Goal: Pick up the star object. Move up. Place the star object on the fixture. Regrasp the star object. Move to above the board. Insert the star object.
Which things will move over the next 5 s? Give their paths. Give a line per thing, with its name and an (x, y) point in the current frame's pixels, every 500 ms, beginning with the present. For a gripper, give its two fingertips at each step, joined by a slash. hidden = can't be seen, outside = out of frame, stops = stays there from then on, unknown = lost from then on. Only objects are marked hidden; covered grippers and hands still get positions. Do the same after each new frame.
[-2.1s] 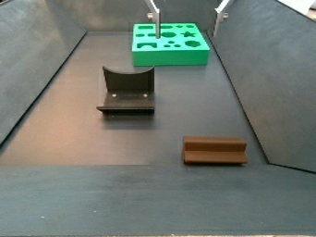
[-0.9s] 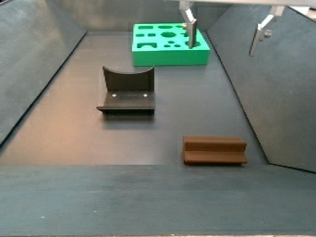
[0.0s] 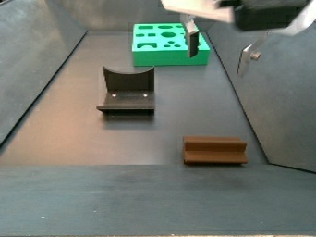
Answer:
brown star-shaped peg: (215, 150) (215, 150) (215, 150) (215, 150) (215, 150) (209, 146) (202, 142) (199, 140) stops
gripper: (194, 57)/(237, 73) (197, 63)/(231, 83) (211, 89)/(245, 114) (220, 106)/(251, 137) (215, 123)/(241, 154) (207, 131)/(228, 164) (202, 127)/(219, 156) (201, 122)/(219, 150) (198, 124)/(224, 150) (197, 129)/(225, 155) (203, 133)/(216, 145)

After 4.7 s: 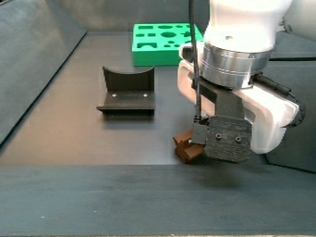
brown star-shaped peg: (201, 141) (200, 137) (201, 132) (203, 115) (206, 99) (213, 70) (201, 45) (178, 28) (162, 22) (147, 23) (131, 24)
gripper: (204, 137)/(217, 148) (204, 133)/(217, 144) (202, 131)/(215, 142) (204, 118)/(218, 129) (208, 98)/(223, 110) (214, 73)/(232, 84) (206, 48)/(225, 57) (175, 30)/(193, 35) (156, 25)/(174, 28) (139, 24)/(157, 26) (121, 23)/(140, 25)

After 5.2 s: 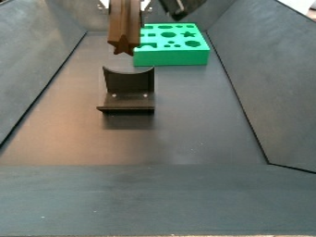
brown star-shaped peg: (124, 25) (126, 26) (128, 58) (126, 82) stops
gripper: (116, 22)/(135, 24) (117, 21)/(136, 22) (120, 52)/(137, 51) (119, 76)/(135, 75) (119, 76)/(134, 77) (106, 62)/(142, 63) (100, 34)/(141, 36) (103, 6)/(144, 6) (103, 7)/(144, 5) (103, 10)/(145, 6) (103, 10)/(146, 7)

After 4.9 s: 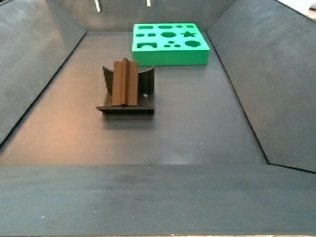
brown star-shaped peg: (125, 83) (125, 83) (125, 83) (125, 83) (125, 83) (125, 83) (125, 83) (124, 76) (122, 67) (118, 45) (113, 22)
gripper: (103, 11)/(145, 7) (104, 9)/(147, 6) (103, 7)/(148, 5) (103, 7)/(148, 4) (109, 38)/(150, 34) (112, 64)/(150, 61) (112, 81)/(148, 78) (119, 80)/(141, 79) (116, 65)/(133, 64) (108, 37)/(127, 36) (102, 4)/(123, 3)

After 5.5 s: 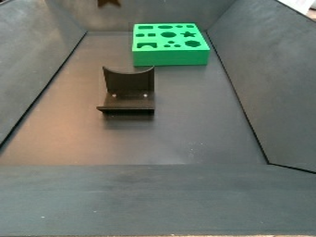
brown star-shaped peg: (109, 0) hidden hidden hidden hidden hidden hidden (186, 0) (187, 0) (188, 4) (188, 12)
gripper: outside outside outside outside outside outside outside outside outside outside (182, 6)/(194, 7)

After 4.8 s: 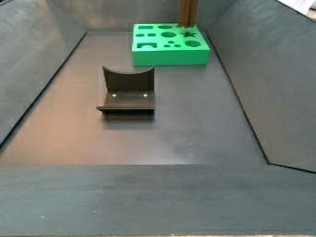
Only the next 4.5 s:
brown star-shaped peg: (188, 9) (188, 16) (191, 17) stops
gripper: (182, 2)/(193, 2) (182, 11)/(193, 12) (188, 11)/(199, 13) stops

